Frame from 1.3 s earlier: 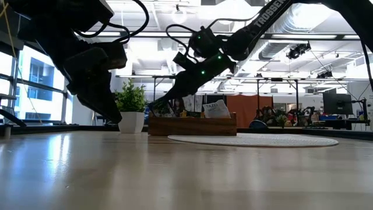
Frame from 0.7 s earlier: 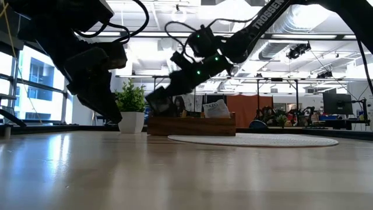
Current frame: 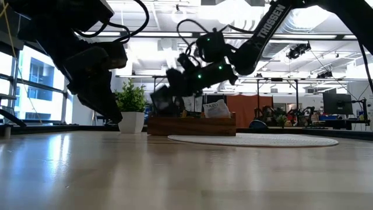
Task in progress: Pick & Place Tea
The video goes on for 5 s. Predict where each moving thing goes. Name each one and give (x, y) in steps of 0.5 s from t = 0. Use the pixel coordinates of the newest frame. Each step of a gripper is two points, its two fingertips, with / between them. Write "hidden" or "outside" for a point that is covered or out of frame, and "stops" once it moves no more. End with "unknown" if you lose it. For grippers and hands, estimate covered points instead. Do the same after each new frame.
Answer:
green tea packet: (164, 109) (165, 119) stops
robot's left gripper: (119, 121)/(120, 119) (119, 121)/(121, 119) (119, 121)/(120, 119) (104, 78)/(105, 73) (82, 53)/(82, 51) (92, 58)/(92, 58) stops
robot's right gripper: (162, 96)/(163, 96) (165, 108)/(165, 108) (158, 93)/(162, 94) (197, 38)/(198, 39) (253, 35)/(253, 35) (277, 47)/(277, 47) (280, 56)/(280, 56) stops

